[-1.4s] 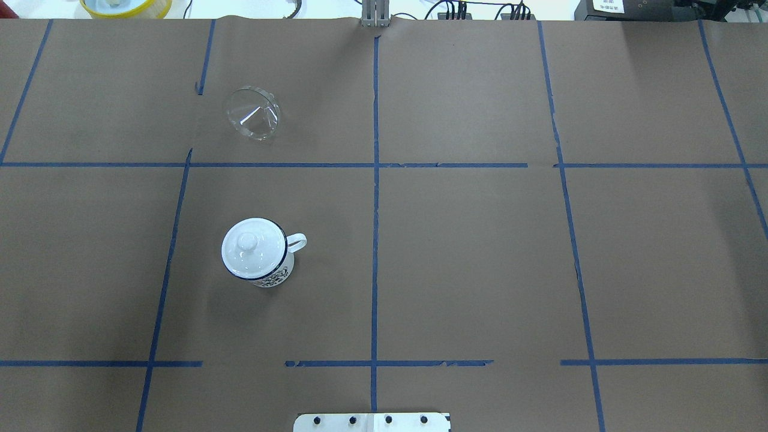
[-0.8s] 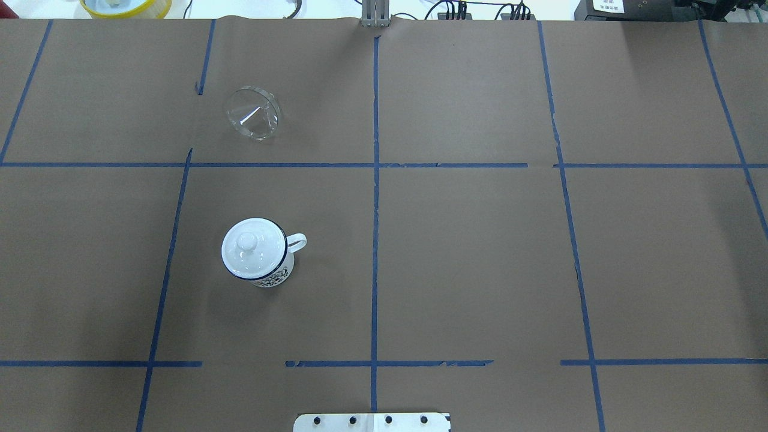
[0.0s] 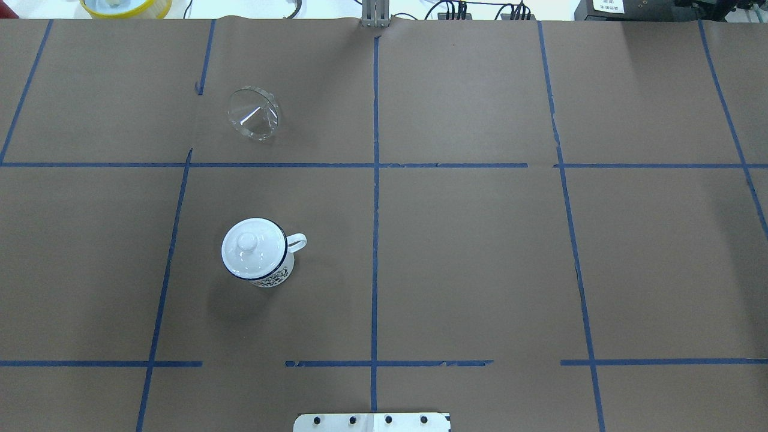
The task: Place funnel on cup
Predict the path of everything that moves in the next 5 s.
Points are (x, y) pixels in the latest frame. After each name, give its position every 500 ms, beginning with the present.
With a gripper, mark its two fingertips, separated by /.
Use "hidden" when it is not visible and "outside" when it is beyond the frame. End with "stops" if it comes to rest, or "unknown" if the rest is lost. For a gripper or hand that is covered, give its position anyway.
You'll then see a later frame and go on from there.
white round lid with knob: (253, 247) (253, 247) (253, 247) (253, 247) (253, 247) (253, 247) (253, 247) (245, 233) (229, 220) (210, 249) (191, 277)
robot's left gripper: outside (34, 113)/(81, 117) (156, 181)/(207, 177) (211, 223)/(263, 218) (222, 238)/(265, 235) (226, 242)/(265, 240) (231, 242)/(264, 240) (239, 241)/(258, 240) (200, 204)/(221, 204) (124, 236)/(145, 239) (162, 276)/(179, 277)

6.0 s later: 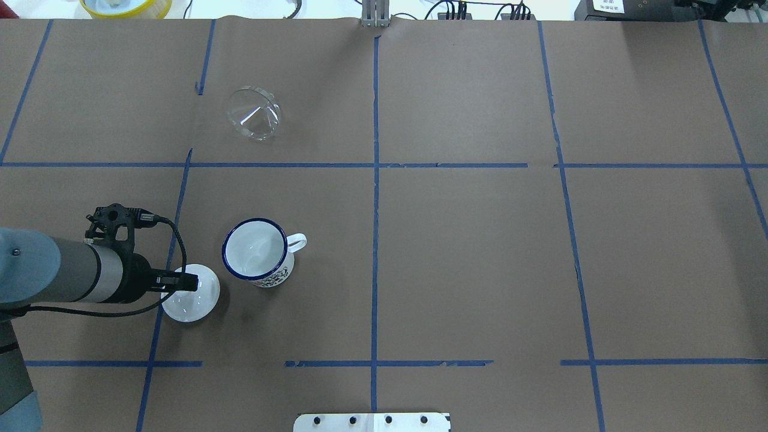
clear glass funnel: (254, 113) (254, 113) (254, 113) (254, 113) (256, 114) (253, 102) (235, 92) (193, 150) (187, 192) (206, 202) (225, 230)
robot's left gripper: (165, 282)/(194, 284) (154, 201)/(198, 191) (218, 135)/(248, 102) (247, 114)/(266, 79) (257, 104)/(269, 80) (262, 85)/(263, 83) (260, 55)/(261, 53) (228, 117)/(230, 116) (215, 197)/(218, 196) (244, 194)/(247, 193) (260, 223)/(263, 222)

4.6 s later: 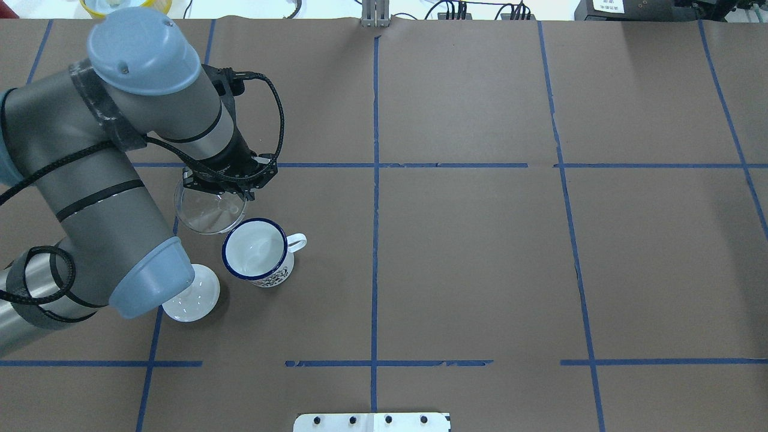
clear glass funnel: (211, 202) (227, 234) (234, 248) (242, 248) (250, 247) stops
robot's left gripper: (247, 197)/(250, 196) (264, 232)/(267, 232) (269, 245)/(272, 245) (273, 244)/(276, 244) (279, 243)/(281, 242) (280, 243)/(285, 243) (262, 241)/(292, 238) (147, 185)/(201, 187) outside outside outside

